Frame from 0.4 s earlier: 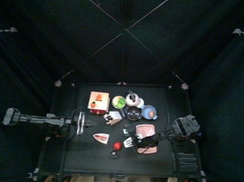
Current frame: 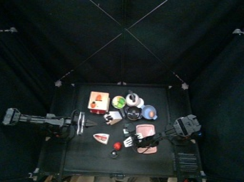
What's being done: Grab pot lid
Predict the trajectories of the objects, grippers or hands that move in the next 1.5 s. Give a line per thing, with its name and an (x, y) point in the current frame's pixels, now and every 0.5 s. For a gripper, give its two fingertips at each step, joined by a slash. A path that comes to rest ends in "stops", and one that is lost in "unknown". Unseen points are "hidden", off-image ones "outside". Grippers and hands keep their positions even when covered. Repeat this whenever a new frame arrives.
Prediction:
right gripper: (131, 138)/(133, 137) (126, 130)/(138, 125) (128, 119)/(140, 115) (133, 115)/(136, 114)

